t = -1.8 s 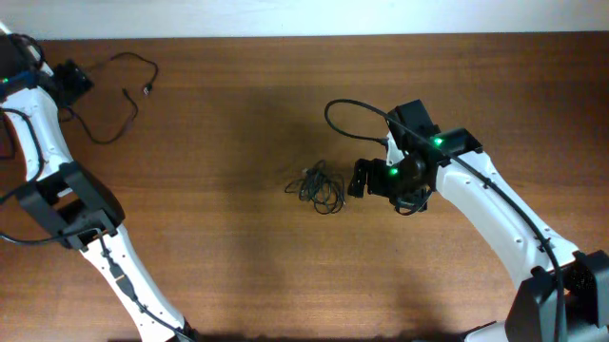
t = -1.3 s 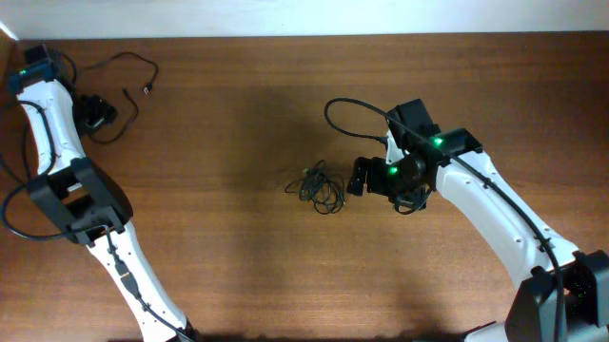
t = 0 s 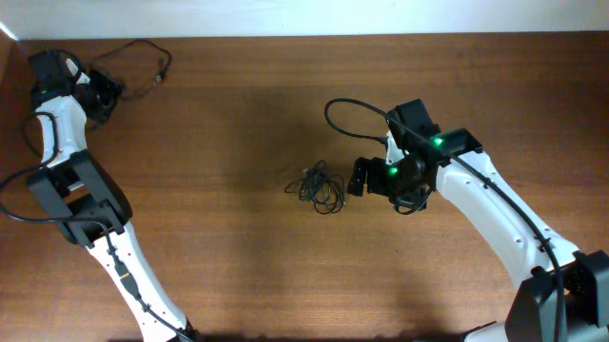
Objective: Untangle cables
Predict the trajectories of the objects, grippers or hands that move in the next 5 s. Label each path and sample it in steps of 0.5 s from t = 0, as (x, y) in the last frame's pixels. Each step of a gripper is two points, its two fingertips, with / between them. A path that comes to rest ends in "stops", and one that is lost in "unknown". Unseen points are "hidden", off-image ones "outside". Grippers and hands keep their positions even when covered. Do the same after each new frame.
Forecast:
thick black USB cable: (317, 186) (317, 186) (317, 186) (317, 186) (317, 186) (317, 181) (317, 182) (318, 183) (328, 181) (377, 170) (372, 166)
coiled black cable: (320, 190) (320, 190) (320, 190) (320, 190) (320, 190) (320, 186) (320, 187) (321, 188) (331, 188) (381, 180) (368, 178)
robot's left gripper: (119, 96)/(125, 83) (103, 118)/(121, 89) (99, 105)/(119, 71) (241, 125)/(278, 113) (302, 164)/(331, 171) (305, 161)/(319, 165) (313, 166)/(323, 169) (310, 167)/(319, 170) (321, 162)/(321, 162) (373, 152)/(373, 152) (375, 152)/(375, 152)
robot's right gripper: (350, 189)/(392, 200) (350, 189)/(392, 199) (351, 190)/(393, 200) (403, 190)/(449, 208) (413, 190)/(459, 207) (412, 190)/(459, 207) (412, 190)/(459, 207) (412, 190)/(459, 207) (410, 187)/(456, 204) (400, 174)/(442, 191) (411, 179)/(457, 195)

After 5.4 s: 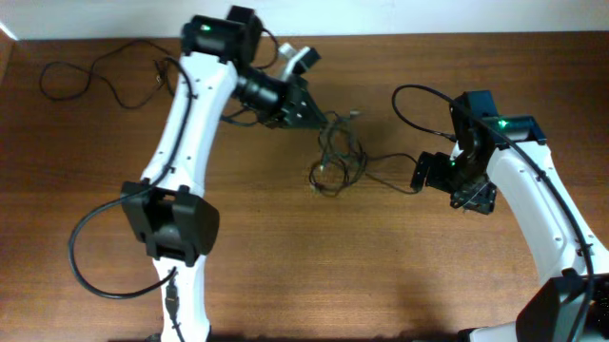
thick black USB cable: (349, 154) (335, 149) (323, 161) (343, 176) (360, 183) (355, 179) (320, 153) (335, 163) (343, 163) (340, 149) (336, 145)
coiled black cable: (336, 167) (329, 147) (314, 161) (331, 176) (355, 190) (354, 196) stops
robot's left gripper: (325, 123)/(325, 123) (273, 127)/(273, 127) (273, 123)/(273, 123) (345, 140)/(345, 140) (364, 143)/(364, 143) (367, 142)/(367, 142) (314, 105)/(314, 105) (325, 116)/(325, 116) (345, 111)/(345, 111) (333, 100)/(333, 100) (321, 97)/(321, 97)
robot's right gripper: (418, 188)/(464, 205) (416, 186)/(461, 206) (394, 181)/(434, 200) (371, 174)/(403, 185) (366, 166)/(395, 180) (373, 170)/(406, 187) (400, 196)/(442, 215) (361, 178)/(387, 193) (350, 172)/(381, 186) (359, 176)/(396, 192) (358, 160)/(374, 177)

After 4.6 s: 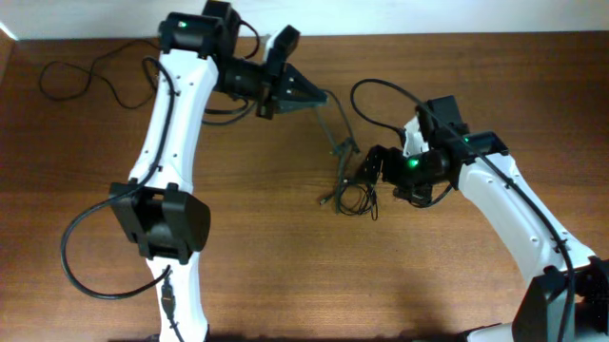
thick black USB cable: (339, 145) (335, 145) (349, 143) (364, 140) (353, 138) (338, 137) (331, 138) (330, 121) (329, 111) (325, 114) (320, 119)
robot's left gripper: (325, 98)/(325, 98) (326, 97)/(326, 97) (352, 96)/(352, 96) (342, 88)/(342, 88) (288, 106)/(288, 106) (268, 107)/(268, 107) (247, 110)/(247, 110) (248, 89)/(248, 89) (242, 46)/(242, 46) (221, 68)/(221, 68) (200, 67)/(200, 67)
robot's right gripper: (357, 175)/(393, 191) (354, 159)/(368, 174) (354, 153)/(374, 170) (375, 176)/(413, 195) (393, 178)/(431, 201) (383, 168)/(416, 191) (407, 153)/(445, 176) (426, 154)/(468, 177) (412, 157)/(453, 174) (390, 141)/(418, 156) (402, 137)/(437, 155)

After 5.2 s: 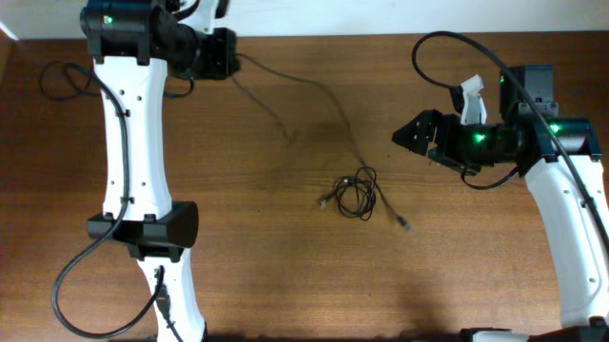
thick black USB cable: (318, 122) (351, 139) (374, 152) (374, 152) (374, 152) (380, 140) (391, 119) (394, 113) (388, 123) stops
robot's left gripper: (242, 67)/(242, 67) (337, 92)/(337, 92) (346, 99)/(346, 99) (357, 103)/(357, 103) (359, 106)/(359, 106) (352, 104)/(356, 106) (323, 88)/(363, 108) (359, 75)/(380, 107) (415, 96)/(427, 125) (395, 82)/(408, 106) (390, 74)/(405, 100)
robot's right gripper: (395, 137)/(427, 153) (392, 127)/(418, 148) (400, 98)/(415, 140) (402, 88)/(407, 126) (416, 104)/(417, 118) (416, 107)/(417, 107) (438, 59)/(438, 59) (430, 68)/(430, 68) (416, 75)/(416, 75) (413, 76)/(413, 76) (412, 79)/(412, 79)

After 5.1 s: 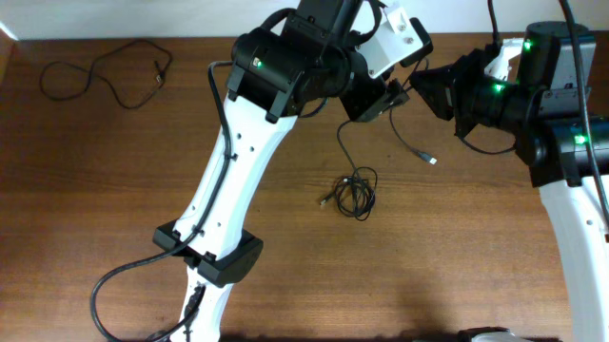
thick black USB cable: (388, 122) (388, 122) (388, 118) (388, 115) (389, 107) (395, 82) (330, 53) (244, 43) (261, 56) (244, 54) (240, 89)
robot's left gripper: (390, 74)/(405, 100) (393, 84)/(403, 101) (399, 85)/(405, 95) (411, 87)/(411, 87) (422, 55)/(422, 55) (458, 6)/(458, 6) outside outside outside (215, 4)/(215, 4) (201, 21)/(201, 21)
robot's right gripper: (411, 79)/(411, 80) (408, 81)/(408, 81) (408, 80)/(408, 81) (409, 59)/(419, 95) (473, 80)/(484, 129) (511, 116)/(526, 167) (512, 127)/(534, 176) stops

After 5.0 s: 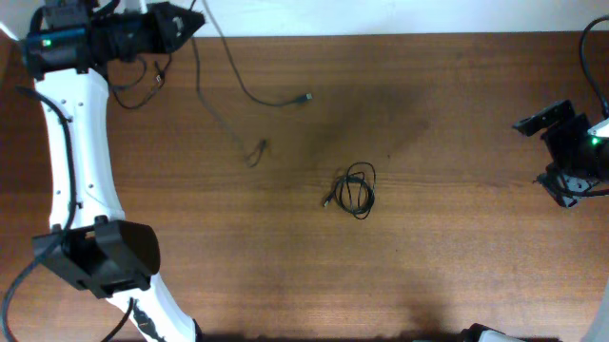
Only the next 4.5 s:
thick black USB cable: (240, 89) (199, 117) (154, 128) (120, 140) (100, 147) (90, 151) (86, 152) stops
robot's left gripper: (201, 21)/(201, 21) (132, 70)/(132, 70) (88, 97)/(88, 97) (34, 117)/(34, 117) outside outside/(26, 131) (65, 181)/(86, 147) (68, 187)/(91, 151) (79, 201)/(95, 168) (90, 208)/(100, 184)

